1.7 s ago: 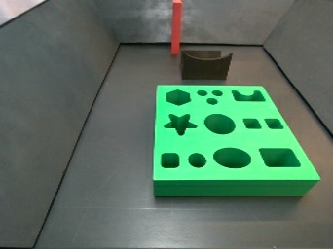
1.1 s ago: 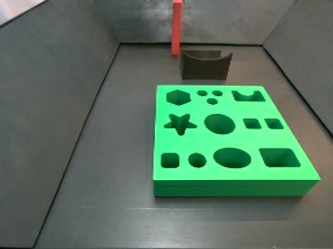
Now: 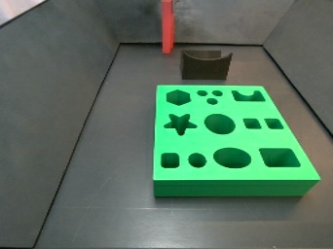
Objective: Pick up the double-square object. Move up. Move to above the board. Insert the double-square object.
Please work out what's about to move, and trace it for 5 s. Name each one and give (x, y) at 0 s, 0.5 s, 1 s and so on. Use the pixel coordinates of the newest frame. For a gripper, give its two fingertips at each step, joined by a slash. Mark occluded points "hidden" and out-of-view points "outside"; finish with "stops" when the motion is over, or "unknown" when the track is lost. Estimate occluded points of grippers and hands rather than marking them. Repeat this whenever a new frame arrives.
red double-square peg: (168, 25) (168, 22) (168, 19) (167, 10) (160, 5) (153, 1) (151, 0) (151, 0) (150, 2) (151, 5) (157, 9)
gripper: (176, 11)/(164, 11) (174, 12)/(163, 11) (176, 9)/(164, 8) outside outside outside outside outside outside outside outside

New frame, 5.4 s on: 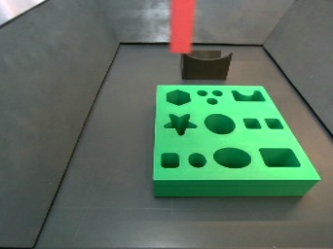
red double-square peg: (183, 11) (216, 25) (245, 30) (254, 30) (268, 32) (282, 33) (293, 43) (288, 62) (283, 76) (278, 84) (273, 91)
gripper: outside outside outside outside outside outside (323, 7)/outside (307, 53)/(290, 41) (296, 67)/(282, 54) (287, 84)/(274, 70) (286, 86)/(275, 71)

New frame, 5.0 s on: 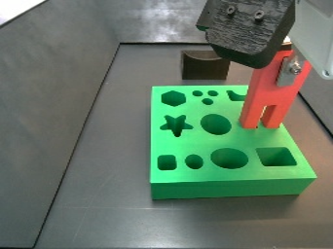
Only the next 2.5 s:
red double-square peg: (273, 91) (270, 94) (259, 92) (255, 90) (257, 90) (259, 90)
green shape-hole board: (222, 138) (218, 137) (209, 132) (205, 128) (205, 126) (206, 124)
gripper: (286, 86)/(275, 71) (287, 91)/(277, 75) (264, 87)/(258, 71) (269, 88)/(263, 73) (269, 88)/(263, 74) (266, 88)/(263, 75)

